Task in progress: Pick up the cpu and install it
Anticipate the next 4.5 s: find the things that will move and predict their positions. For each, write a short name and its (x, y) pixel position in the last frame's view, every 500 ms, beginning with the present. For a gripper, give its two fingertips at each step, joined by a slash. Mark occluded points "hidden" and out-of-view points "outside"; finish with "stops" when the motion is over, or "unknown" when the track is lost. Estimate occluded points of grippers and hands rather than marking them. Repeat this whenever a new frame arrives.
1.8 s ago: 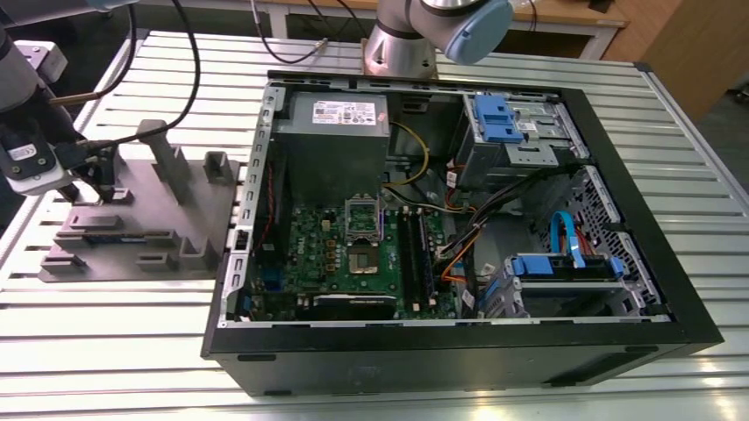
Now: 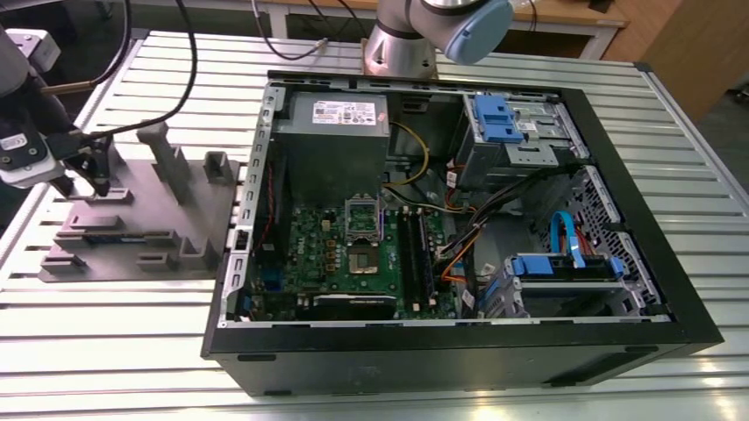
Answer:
silver square CPU: (84, 188) (83, 187) (82, 185) (80, 184) (79, 182) (77, 180) (76, 178) (74, 176) (71, 174) (66, 167)
gripper: (107, 196)/(76, 197) (104, 194)/(74, 194) (102, 191)/(71, 191) (102, 190)/(71, 190) (102, 190)/(71, 190) (101, 189)/(69, 189) (99, 186)/(67, 186) (97, 185)/(66, 185) (95, 182)/(63, 182) (89, 175)/(56, 175)

